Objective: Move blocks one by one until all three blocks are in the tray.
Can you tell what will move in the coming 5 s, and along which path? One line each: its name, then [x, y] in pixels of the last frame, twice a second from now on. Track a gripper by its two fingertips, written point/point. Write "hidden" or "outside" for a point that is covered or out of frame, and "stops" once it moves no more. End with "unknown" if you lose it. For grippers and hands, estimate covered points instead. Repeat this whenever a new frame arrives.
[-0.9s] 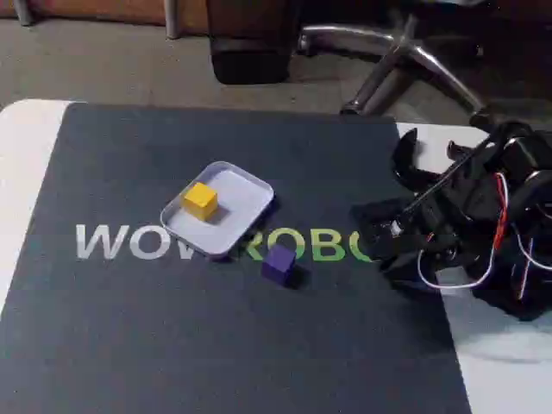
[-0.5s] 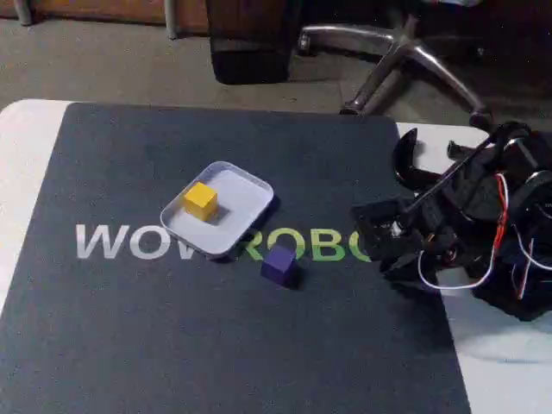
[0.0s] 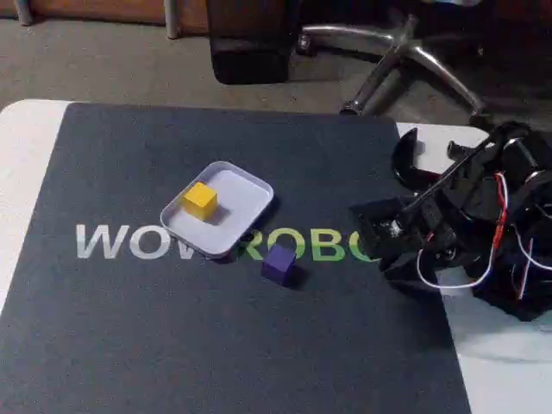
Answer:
purple cube: [279, 264] [279, 264] [279, 264] [279, 264] [279, 264] [279, 264] [279, 264] [279, 264] [279, 264] [279, 263] [240, 206]
gripper: [384, 274]/[387, 279] [382, 265]/[382, 265] [390, 231]/[390, 231] [362, 205]/[362, 205] [294, 226]/[293, 227] [299, 233]/[297, 244] [289, 242]/[280, 269] [290, 245]/[278, 270] [283, 251]/[270, 277] [278, 258]/[271, 273] [240, 207]/[228, 217]

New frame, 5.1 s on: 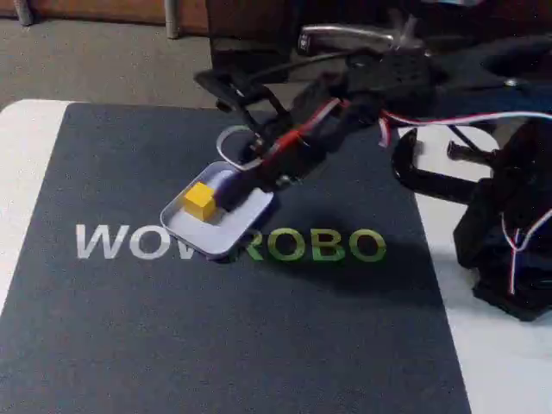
purple cube: [230, 191] [216, 158] [238, 158] [228, 188] stops
gripper: [230, 195]/[216, 204] [217, 158]/[202, 165] [236, 159]/[223, 168] [236, 160]/[212, 176] [239, 155]/[214, 176] [290, 193]/[293, 231] [373, 249]/[373, 249] [385, 270]/[385, 270] [384, 267]/[384, 267] [385, 273]/[385, 273] [386, 275]/[386, 275]

